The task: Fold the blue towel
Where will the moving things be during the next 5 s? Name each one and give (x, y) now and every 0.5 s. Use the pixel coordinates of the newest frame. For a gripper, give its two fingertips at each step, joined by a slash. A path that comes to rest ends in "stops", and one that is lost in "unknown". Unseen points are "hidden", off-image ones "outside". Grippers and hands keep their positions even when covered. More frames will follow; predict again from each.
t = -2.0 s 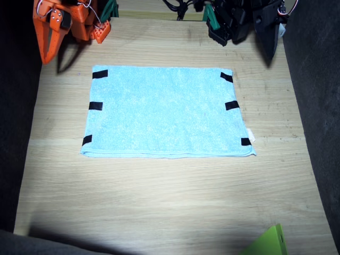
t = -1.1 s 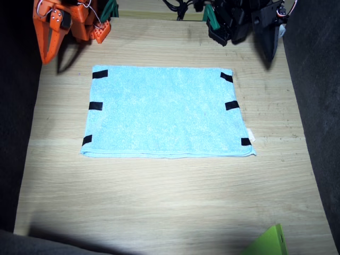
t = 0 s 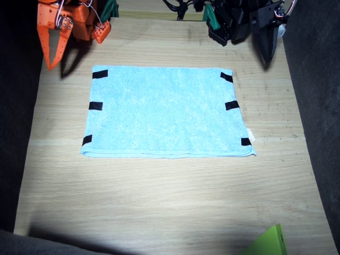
left gripper: (49, 69)/(52, 69) (45, 68)/(48, 67) (43, 67)/(46, 66) (43, 67)/(45, 66) (43, 67)/(46, 67) (40, 68)/(43, 68) (52, 79)/(56, 78) (65, 88)/(71, 86) (71, 84)/(79, 81) (79, 79)/(91, 75) (83, 87)/(96, 82)
right gripper: (267, 63)/(269, 63) (263, 65)/(266, 64) (260, 64)/(263, 64) (259, 65)/(264, 63) (259, 65)/(262, 64) (266, 67)/(269, 67) (269, 75)/(271, 75) (269, 79)/(272, 79) (267, 81)/(270, 80) (264, 82)/(267, 81) (256, 89)/(258, 89)

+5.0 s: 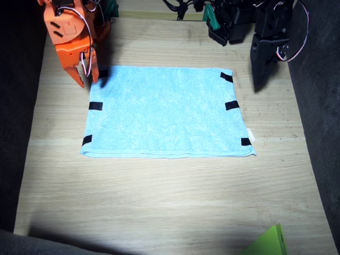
left gripper: (83, 87)/(96, 82) (87, 90)/(100, 85) (84, 93)/(99, 88) (84, 97)/(99, 93) (84, 100)/(99, 97) (88, 104)/(100, 100) (88, 101)/(96, 98) (89, 98)/(92, 96) (87, 95)/(91, 92) (90, 86)/(93, 83) (103, 84)/(106, 81)

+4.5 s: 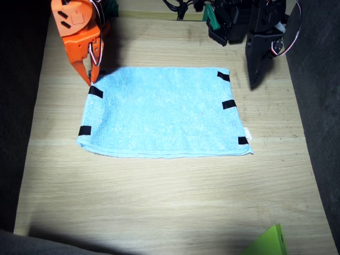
blue towel: (164, 113) (169, 112) (173, 112) (176, 112) (176, 112) (176, 112) (178, 112) (180, 111) (181, 109) (181, 108) (181, 106)
left gripper: (90, 86)/(93, 83) (103, 84)/(106, 81) (116, 82)/(118, 80) (129, 82)/(132, 79) (134, 84)/(136, 81) (134, 91)/(136, 88) (140, 92)/(143, 89) (148, 89)/(150, 85) (150, 84)/(153, 81) (152, 78)/(154, 75) (151, 73)/(153, 70)

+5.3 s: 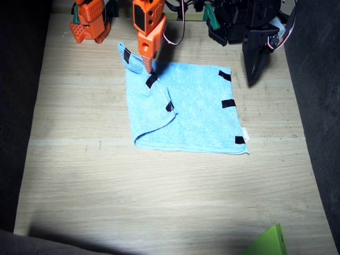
left gripper: (149, 73)/(150, 70) (155, 66)/(159, 58) (157, 65)/(161, 53) (115, 81)/(127, 72) (118, 82)/(129, 72) (121, 85)/(131, 74) stops
right gripper: (250, 82)/(252, 82) (250, 82)/(252, 82) (249, 83)/(251, 82) (245, 85)/(251, 82) (240, 92)/(249, 93) (230, 96)/(239, 97) (230, 96)/(239, 98) (230, 99)/(240, 101) (230, 102)/(240, 104) (229, 101)/(239, 103) (229, 98)/(239, 99)

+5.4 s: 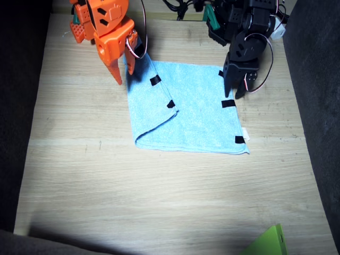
left gripper: (121, 84)/(131, 74) (121, 84)/(131, 74) (122, 84)/(131, 74) (122, 83)/(132, 74) (120, 80)/(130, 71) (117, 76)/(127, 67) (117, 77)/(128, 68) (118, 74)/(128, 65) (118, 69)/(128, 61) stops
right gripper: (227, 97)/(237, 98) (228, 104)/(233, 104) (230, 105)/(241, 106) (232, 109)/(249, 110) (229, 114)/(241, 114) (229, 114)/(234, 113) (230, 117)/(235, 116) (228, 115)/(233, 114) (222, 108)/(228, 108) (215, 103)/(220, 104) (205, 102)/(211, 103)

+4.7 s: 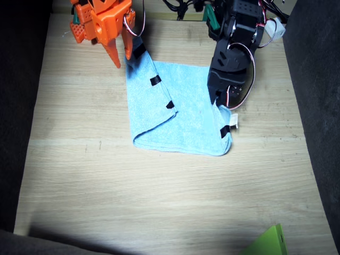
blue towel: (176, 106) (173, 106) (168, 104) (166, 103) (163, 102) (161, 100) stops
left gripper: (120, 68)/(129, 59) (118, 69)/(127, 61) (117, 69)/(127, 61) (116, 69)/(126, 62) (116, 68)/(125, 61) (116, 68)/(125, 60) (116, 67)/(125, 60) (116, 68)/(125, 61) (116, 69)/(125, 61) (116, 70)/(125, 62) (96, 63)/(100, 59)
right gripper: (212, 105)/(218, 106) (201, 100)/(206, 102) (193, 89)/(197, 91) (181, 81)/(185, 85) (171, 75)/(174, 80) (161, 73)/(163, 78) (153, 71)/(154, 76) (149, 77)/(149, 82) (148, 74)/(143, 81) (151, 73)/(146, 82) (172, 71)/(173, 76)

